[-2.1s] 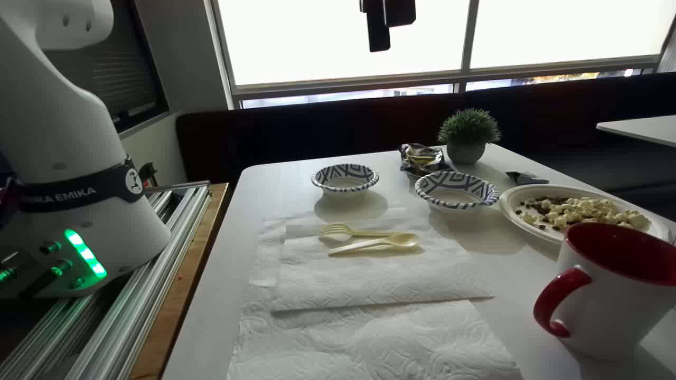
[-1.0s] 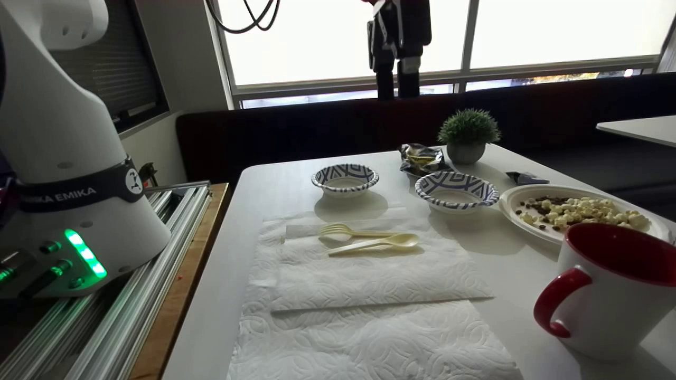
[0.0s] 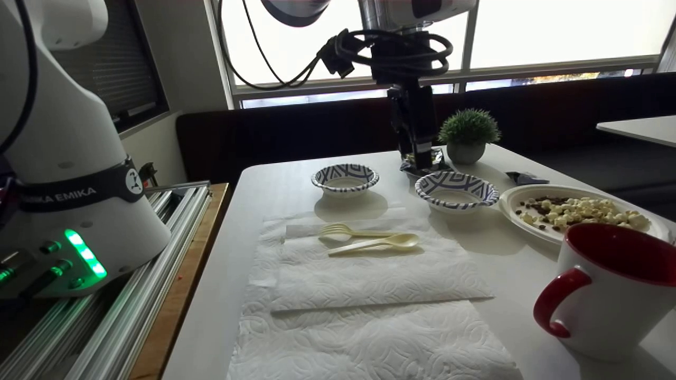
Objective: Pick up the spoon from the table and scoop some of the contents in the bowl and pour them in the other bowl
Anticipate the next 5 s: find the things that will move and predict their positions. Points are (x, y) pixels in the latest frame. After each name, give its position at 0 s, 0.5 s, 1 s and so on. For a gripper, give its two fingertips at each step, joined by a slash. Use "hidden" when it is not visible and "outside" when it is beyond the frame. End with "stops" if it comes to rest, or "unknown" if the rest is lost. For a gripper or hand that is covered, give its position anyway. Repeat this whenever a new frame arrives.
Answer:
pale yellow plastic spoon: (379, 244) (379, 244) (379, 244) (379, 244) (379, 244) (379, 244) (379, 244) (379, 244) (381, 243) (401, 232) (441, 212)
gripper: (424, 166)/(409, 153) (406, 188)/(388, 170) (370, 241)/(359, 215) (362, 256)/(353, 224) (375, 259)/(364, 224) (380, 250)/(369, 223) (377, 246)/(370, 228) (380, 246)/(372, 230) (376, 249)/(372, 240) (392, 237)/(390, 233) (439, 213)/(435, 209)

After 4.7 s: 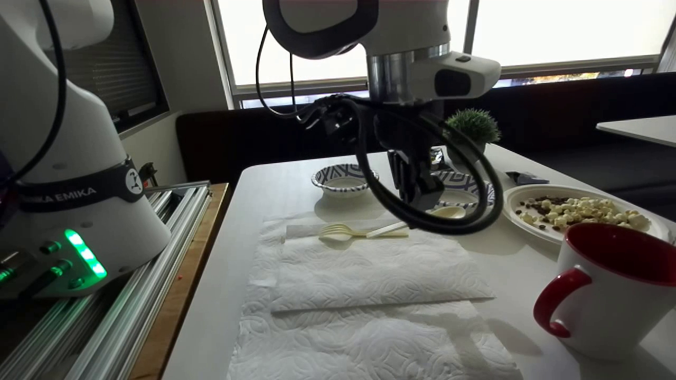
pale yellow plastic spoon: (424, 220) (456, 205) (460, 219) (462, 235) (464, 249) stops
gripper: (415, 225)/(412, 221) (451, 208)/(447, 204) (458, 222)/(454, 217) (456, 241)/(452, 236) (463, 237)/(447, 220) (455, 216)/(433, 188) (460, 216)/(437, 188) (466, 230)/(442, 201) (471, 243)/(448, 214) (466, 251)/(451, 229) (465, 254)/(454, 237)

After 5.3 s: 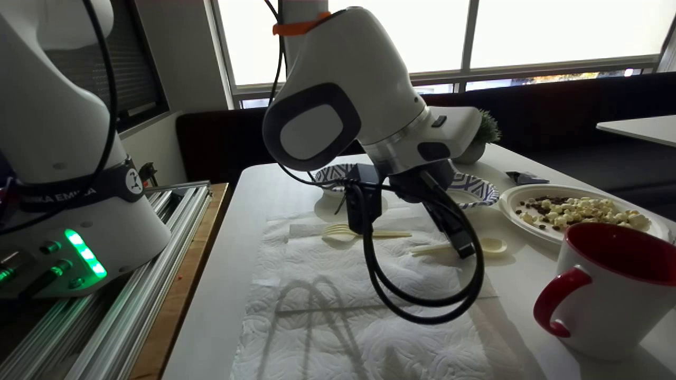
pale yellow plastic spoon: (465, 248) (468, 249) (468, 253) (468, 253) (469, 251) (461, 243) (452, 234) (471, 184) (495, 127) (515, 89) (525, 126)
gripper: (466, 252)/(458, 241) (466, 252)/(463, 247) (472, 259)/(458, 241) (469, 253)/(460, 243) (468, 251)/(464, 246) (451, 235)/(446, 231) (447, 233)/(442, 229) (488, 186)/(481, 184) (506, 112)/(497, 112) (523, 87)/(513, 87) (528, 127)/(520, 126)

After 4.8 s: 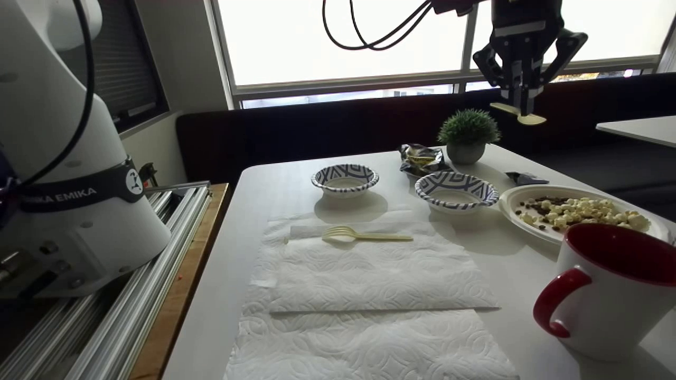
pale yellow plastic spoon: (521, 114) (530, 144) (528, 165) (528, 170) (527, 174) (527, 179) (525, 181) (523, 183) (525, 185) (535, 185) (544, 186)
gripper: (526, 111)/(517, 111) (535, 144)/(527, 143) (532, 165)/(524, 162) (532, 167)/(524, 165) (533, 175)/(527, 173) (529, 183)/(523, 179) (521, 183)/(516, 179) (527, 189)/(522, 185) (528, 188)/(524, 184) (537, 189)/(533, 184) (546, 192)/(542, 187)

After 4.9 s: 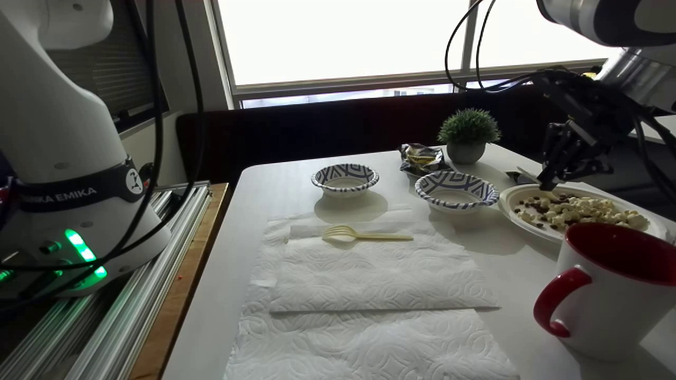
pale yellow plastic spoon: (543, 185) (548, 188) (550, 190) (551, 191) (560, 192) (571, 194) (584, 195) (590, 195) (594, 196) stops
white paper plate of snacks: (582, 216) (582, 216) (582, 216) (582, 216) (581, 214) (583, 211) (589, 208) (593, 206) stops
small portion of popcorn: (565, 208) (568, 205) (569, 204) (570, 204) (578, 203) (590, 202) (603, 202) (610, 201) (614, 201) stops
gripper: (544, 191)/(540, 186) (549, 193)/(545, 188) (551, 194)/(548, 189) (552, 195)/(548, 190) (556, 195)/(552, 190) (572, 197)/(568, 192) (589, 199)/(585, 195) (595, 200)/(591, 195) stops

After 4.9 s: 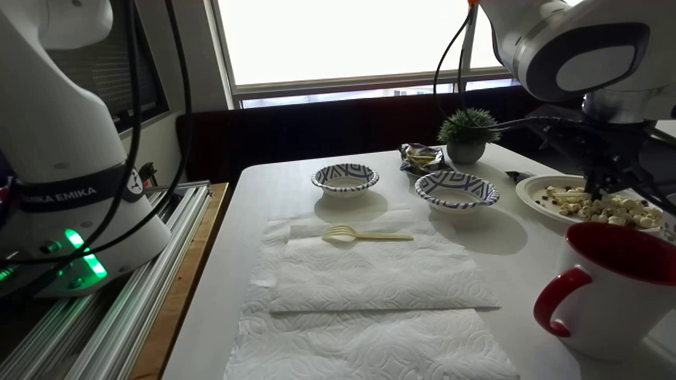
pale yellow plastic spoon: (596, 197) (596, 190) (597, 182) (590, 172) (571, 161) (555, 160) (526, 165) (470, 175) (464, 178) (459, 165) (459, 155)
small portion of popcorn: (618, 199) (618, 192) (619, 184) (614, 173) (599, 162) (586, 161) (552, 165) (487, 176) (480, 183) (461, 194) (450, 198)
gripper: (597, 200)/(591, 195) (596, 190)/(590, 186) (600, 178)/(594, 174) (592, 173)/(585, 169) (574, 161)/(568, 158) (560, 161)/(555, 157) (525, 163)/(519, 160) (469, 176)/(464, 173) (473, 182)/(466, 181) (459, 163)/(452, 164) (469, 150)/(463, 154)

